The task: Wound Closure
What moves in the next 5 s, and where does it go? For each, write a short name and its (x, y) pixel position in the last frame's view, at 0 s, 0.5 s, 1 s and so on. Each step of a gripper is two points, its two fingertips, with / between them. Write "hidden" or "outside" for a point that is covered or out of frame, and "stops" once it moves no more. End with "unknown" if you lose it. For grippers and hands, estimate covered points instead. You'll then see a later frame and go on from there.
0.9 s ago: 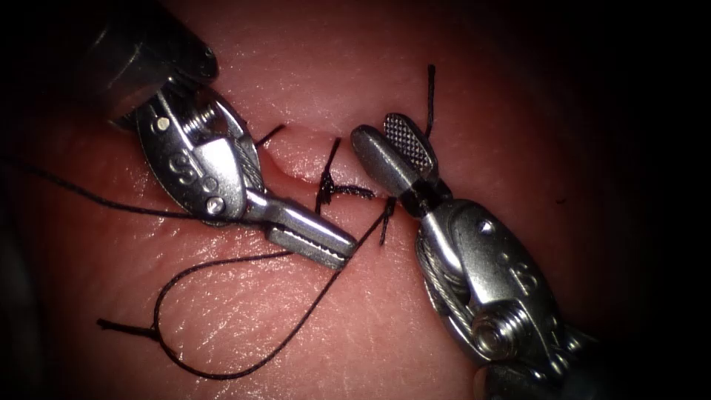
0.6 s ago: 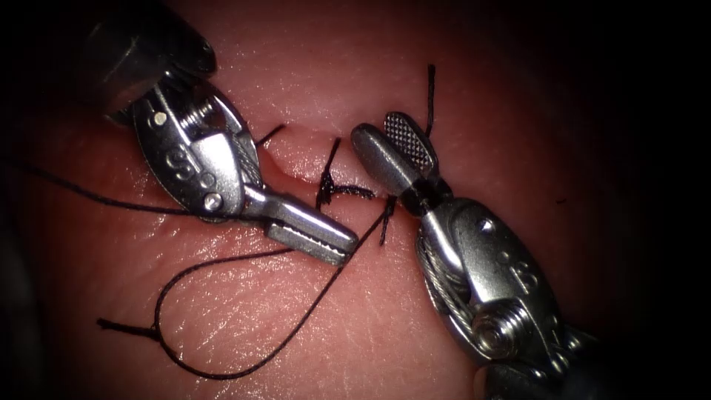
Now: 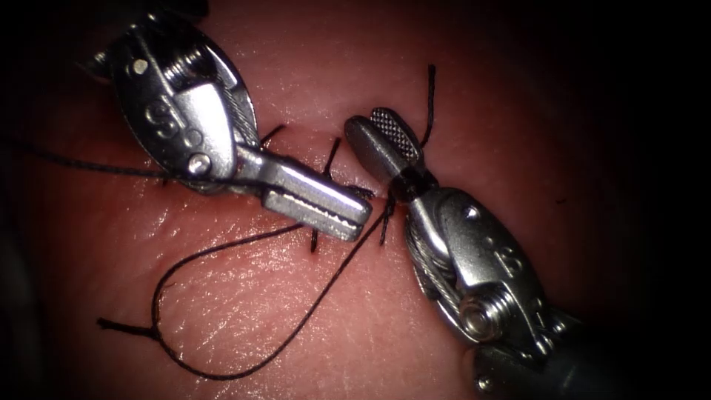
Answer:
black suture thread: (253, 231) (262, 216) (280, 180) (290, 169) (298, 161) (303, 160) (310, 173) (315, 199) (324, 191) (330, 174) (331, 167)
left gripper: (370, 210)/(359, 232) (432, 178)/(420, 200) (447, 129)/(438, 148) (433, 125)/(425, 143) (413, 130)/(406, 146) (389, 150)/(381, 167) (378, 192)/(369, 207) (370, 216)/(362, 234) (384, 201)/(376, 219) (395, 185)/(387, 203) (400, 179)/(392, 197)
right gripper: (351, 119)/(377, 109) (270, 134)/(280, 126) (228, 167)/(238, 154) (171, 167)/(182, 154) (170, 153)/(181, 139) (246, 120)/(267, 104) (294, 99)/(365, 70) (347, 123)/(425, 94) (383, 118)/(452, 96) (394, 86)/(459, 69) (406, 83)/(451, 73)

